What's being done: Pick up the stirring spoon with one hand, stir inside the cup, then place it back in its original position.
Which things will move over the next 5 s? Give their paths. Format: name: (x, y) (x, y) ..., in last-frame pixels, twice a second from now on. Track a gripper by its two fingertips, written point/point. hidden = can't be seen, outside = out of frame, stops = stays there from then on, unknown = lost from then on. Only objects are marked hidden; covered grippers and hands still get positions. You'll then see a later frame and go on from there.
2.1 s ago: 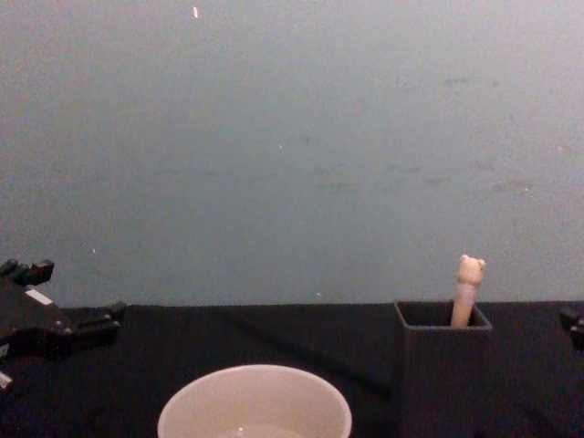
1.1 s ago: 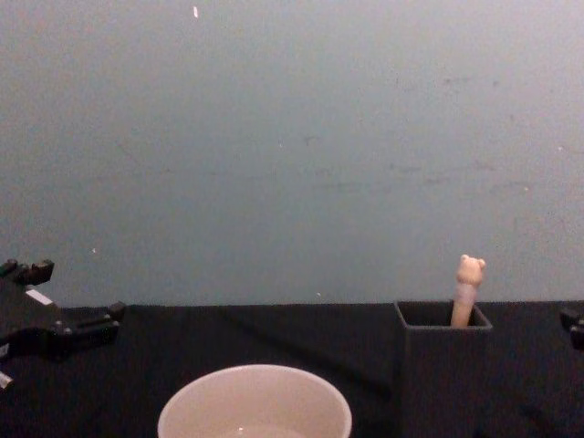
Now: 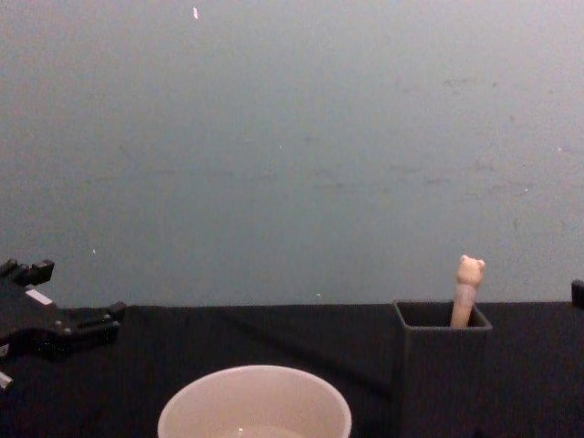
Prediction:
spoon with bear-shaped beige handle: (454, 351) (454, 351) (454, 351) (454, 351) (454, 351) (454, 351) (455, 350) (457, 350) (458, 346) (458, 341) (459, 336)
robot's right gripper: (580, 292)/outside (541, 310)/outside (476, 299)/(530, 276) (448, 285)/(503, 269) (440, 291)/(495, 276) (441, 290)/(496, 275) (443, 289)/(493, 275) (455, 285)/(481, 278) (465, 283)/(477, 280) (465, 284)/(477, 280) (463, 272)/(475, 270)

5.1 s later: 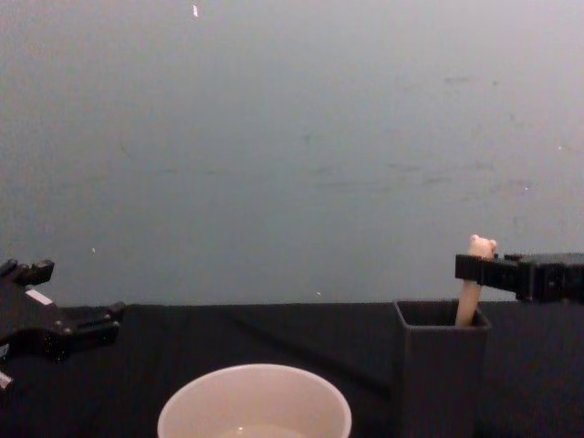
spoon with bear-shaped beige handle: (459, 335) (466, 285) (460, 220) (419, 210) (359, 243) (318, 297) (288, 356) (255, 373) (245, 362) (281, 345) (316, 365)
robot's right gripper: (464, 267)/(476, 265) (478, 215)/(490, 214) (481, 146)/(492, 147) (448, 93)/(459, 96) (367, 139)/(378, 141) (321, 220)/(333, 217) (286, 273)/(298, 267) (246, 294)/(259, 288) (237, 281)/(250, 275) (275, 267)/(288, 262) (309, 287)/(321, 281)

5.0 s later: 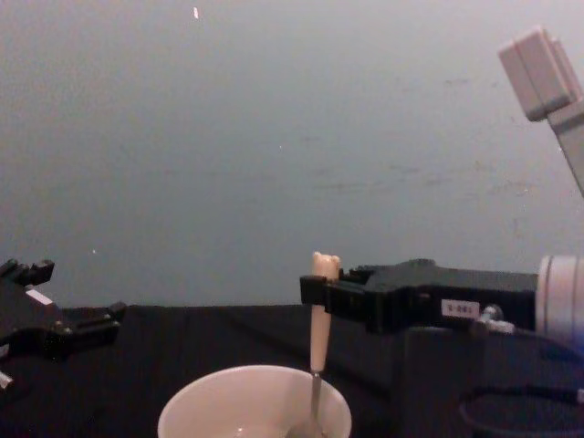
spoon with bear-shaped beige handle: (316, 365) (282, 393) (233, 368) (257, 344) (306, 357) (296, 385) (259, 366) (255, 341) (298, 357) (276, 391) (278, 372)
robot's right gripper: (309, 287)/(321, 281) (279, 310)/(292, 303) (227, 286)/(241, 279) (247, 270)/(260, 264) (295, 281)/(308, 275) (293, 303)/(305, 295) (238, 282)/(252, 275) (249, 267)/(263, 262) (290, 284)/(303, 277) (265, 309)/(278, 301) (235, 282)/(249, 276)

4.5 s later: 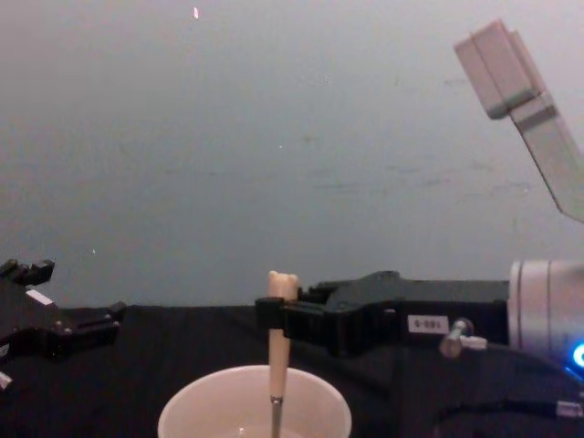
spoon with bear-shaped beige handle: (276, 391) (278, 372) (281, 354) (288, 364) (286, 363) (301, 313) (329, 240) (396, 191) (457, 183) (470, 205) (454, 255)
robot's right gripper: (265, 309)/(278, 301) (235, 282)/(249, 276) (268, 273)/(281, 268) (287, 288)/(300, 282) (279, 284)/(292, 279) (297, 238)/(310, 236) (337, 161)/(349, 164) (416, 112)/(428, 116) (475, 109)/(486, 113) (485, 128)/(495, 131) (462, 178)/(473, 180)

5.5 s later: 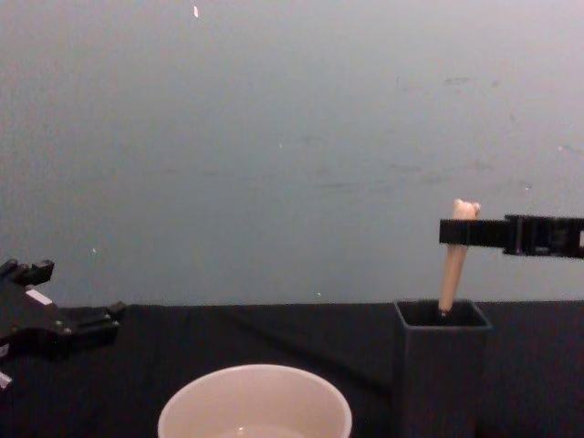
spoon with bear-shaped beige handle: (444, 307) (446, 331) (455, 335) (457, 341) (455, 345) (453, 350) stops
robot's right gripper: (448, 233)/(459, 232) (452, 263)/(463, 263) (462, 267)/(473, 267) (463, 270)/(474, 270) (462, 270)/(474, 270) (446, 269)/(483, 269) (446, 244)/(499, 245) (509, 176)/(582, 171) (524, 299)/outside stops

